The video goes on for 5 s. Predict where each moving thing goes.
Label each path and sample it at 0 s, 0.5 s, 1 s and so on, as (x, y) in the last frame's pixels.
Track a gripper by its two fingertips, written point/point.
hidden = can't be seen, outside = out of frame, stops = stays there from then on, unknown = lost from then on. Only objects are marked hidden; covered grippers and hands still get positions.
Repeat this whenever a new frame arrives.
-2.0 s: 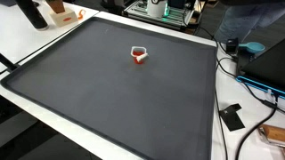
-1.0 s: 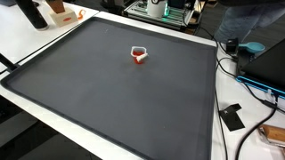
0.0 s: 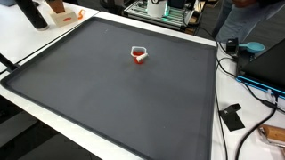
cream plastic spoon: hidden hidden hidden hidden (142, 12) (144, 24) (141, 25) (136, 29) (131, 32) (128, 33) (123, 35)
gripper: outside outside outside outside outside (143, 5)/(149, 8) (143, 6)/(149, 11) (142, 12)/(147, 17) (138, 18)/(142, 24) (136, 22)/(139, 27) (130, 24)/(133, 29)

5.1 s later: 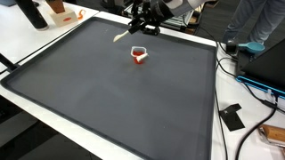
cream plastic spoon: (122, 35) (118, 38) (113, 40) (118, 37) (130, 30) (143, 29) (151, 35) (151, 42) (151, 48) (152, 51) (152, 51)
gripper: (129, 24)/(132, 29) (123, 30)/(127, 35) (115, 31)/(120, 35) (113, 19)/(118, 23) (123, 10)/(130, 11) (136, 12)/(142, 11) (143, 23)/(149, 21) (145, 30)/(150, 28) (144, 37)/(149, 35) (145, 41)/(150, 40) (146, 40)/(151, 39)

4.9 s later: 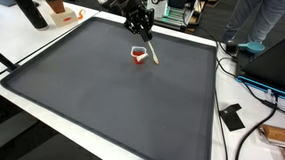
cream plastic spoon: (153, 52) (147, 41) (137, 20) (135, 15) (137, 19) (138, 28) (135, 38) (134, 44) (134, 48) stops
gripper: (146, 41)/(151, 39) (142, 28)/(146, 27) (133, 3)/(138, 4) outside outside (133, 14)/(138, 15) (129, 25)/(134, 25) (128, 31)/(133, 32) (129, 36)/(134, 36) (130, 38)/(134, 39) (130, 40)/(133, 40)

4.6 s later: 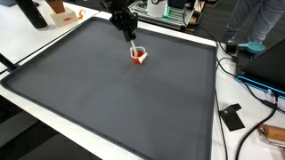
cream plastic spoon: (135, 49) (136, 49) (137, 49) (138, 49) (139, 49) (140, 49) (140, 50) (141, 51) (142, 52) (144, 51) (145, 49)
plastic cup of red jelly: (138, 55) (139, 54) (140, 54) (141, 54) (143, 55) (144, 55) (147, 56) (148, 57) stops
blob of red jelly: (138, 55) (139, 55) (140, 56) (142, 56) (143, 57) (145, 57) (147, 57) (148, 57) (149, 58) (151, 57) (152, 56)
gripper: (130, 39)/(134, 39) (130, 40)/(133, 40) (131, 39)/(134, 38) (132, 38)/(134, 38) (133, 39)/(136, 39) (134, 40)/(136, 39) (134, 40)/(136, 39) (134, 42)/(136, 41) (135, 43)/(137, 42) (137, 43)/(139, 42) (138, 41)/(139, 40)

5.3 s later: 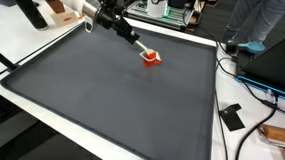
cream plastic spoon: (145, 48) (144, 45) (142, 43) (137, 37) (127, 25) (116, 17) (108, 12) (103, 16) (101, 24) (99, 24) (98, 22)
blob of red jelly: (152, 55) (152, 52) (151, 51) (146, 44) (137, 33) (126, 26) (118, 23) (112, 28) (111, 38) (116, 57) (118, 64)
gripper: (138, 40)/(139, 39) (136, 37)/(137, 35) (134, 36)/(135, 33) (129, 30)/(130, 27) (119, 18)/(119, 14) (108, 10)/(108, 4) (101, 4)/outside (96, 8)/(96, 3) (93, 11)/(94, 8) (91, 9)/(94, 7) (91, 6)/(94, 5)

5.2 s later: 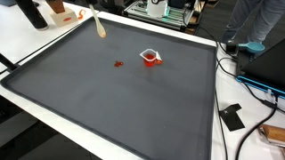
cream plastic spoon: (98, 22) (105, 23) (112, 28) (119, 33) (119, 39) (121, 45) (123, 48) (125, 51) (126, 53) (124, 53) (120, 52)
gripper: (91, 5)/(95, 5) (99, 5)/(104, 6) (110, 9)/(116, 12) (120, 15)/(125, 19) (121, 23)/(126, 28) (126, 32)/(131, 36) (129, 37)/(133, 42) (132, 41)/(136, 45) (132, 42)/(136, 46) (130, 42)/(134, 47) (125, 41)/(129, 46)

